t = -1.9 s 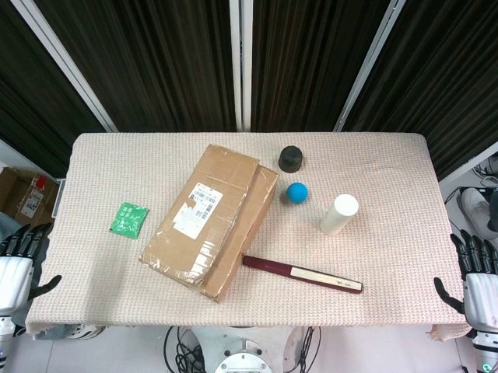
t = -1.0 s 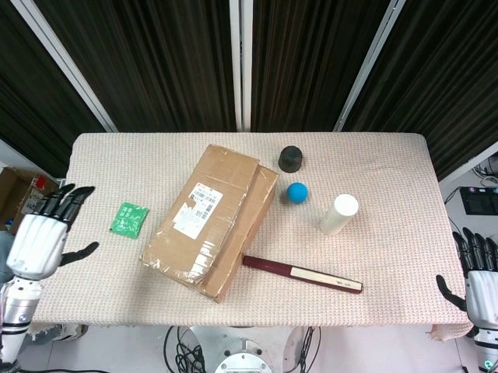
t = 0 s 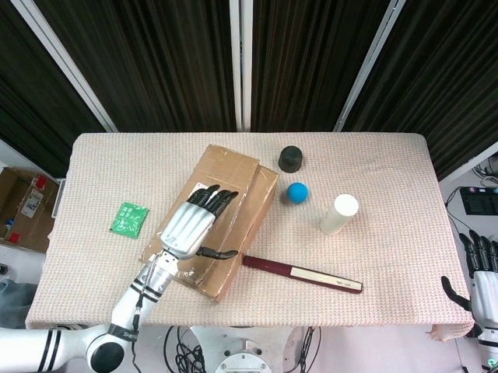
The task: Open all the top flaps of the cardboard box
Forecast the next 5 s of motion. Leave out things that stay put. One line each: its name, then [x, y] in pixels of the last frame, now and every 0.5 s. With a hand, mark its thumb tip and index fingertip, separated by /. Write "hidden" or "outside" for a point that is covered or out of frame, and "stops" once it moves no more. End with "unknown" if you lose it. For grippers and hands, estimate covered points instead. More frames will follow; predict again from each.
brown cardboard box: [210, 222] [210, 222] [209, 222] [209, 220] [192, 209] [205, 220] [209, 223] stops
left robot hand: [237, 253]/[237, 193] [240, 242]/[254, 187] [232, 237]/[254, 188] [205, 218]/[230, 168] [156, 200]/[172, 147] [129, 191]/[127, 139] [74, 228]/[48, 176] [45, 260]/[16, 209] [38, 276]/[9, 225] stops
right robot hand: [443, 277]/[460, 234] [448, 277]/[467, 235] [450, 278]/[469, 236] [444, 277]/[460, 235] [438, 275]/[453, 233] [425, 268]/[435, 226] [369, 240]/[355, 203] [270, 229]/[240, 197] [188, 236]/[159, 216] [181, 237]/[156, 221] [181, 235]/[159, 220]

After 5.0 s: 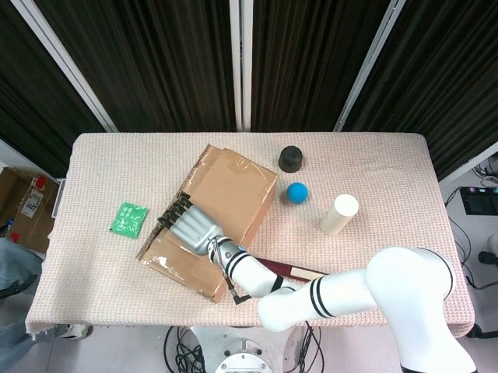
brown cardboard box: [209, 223] [210, 223] [212, 222] [212, 222] [215, 223] [228, 228] [239, 234] stops
left robot hand: [37, 276]/[8, 226] [35, 280]/[8, 228] [39, 278]/[11, 226] [49, 272]/[23, 221] [60, 267]/[37, 215] [62, 265]/[39, 212] [63, 263]/[40, 210] [62, 264]/[39, 212] stops
right robot hand: [181, 235]/[159, 220] [187, 234]/[168, 221] [190, 229]/[171, 216] [201, 227]/[188, 214] [226, 234]/[218, 221] [260, 249]/[253, 238] [271, 253]/[258, 241] [247, 247]/[220, 227] [233, 240]/[210, 222] [229, 225]/[212, 207] [242, 204]/[224, 177]

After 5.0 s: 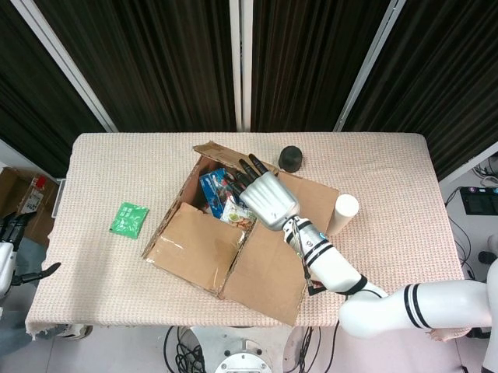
brown cardboard box: [240, 231] [240, 225] [242, 215] [240, 232] [240, 232] [240, 232] [240, 232] [221, 232] stops
left robot hand: [60, 264]/[37, 212] [60, 264]/[37, 212] [60, 264]/[37, 212] [79, 249]/[58, 195] [177, 242]/[190, 188] [226, 245]/[230, 208] [221, 246]/[217, 218] [220, 243]/[213, 222] [211, 242]/[198, 224] [194, 246]/[176, 231] [166, 261]/[147, 248]
right robot hand: [242, 204]/[224, 177] [267, 179]/[248, 145] [302, 159]/[287, 124] [333, 152]/[312, 114] [406, 199]/[418, 137] [468, 231]/[495, 179] [464, 225]/[490, 171] [457, 222]/[478, 168] [451, 219]/[476, 162] [444, 217]/[473, 159] [438, 217]/[464, 159]

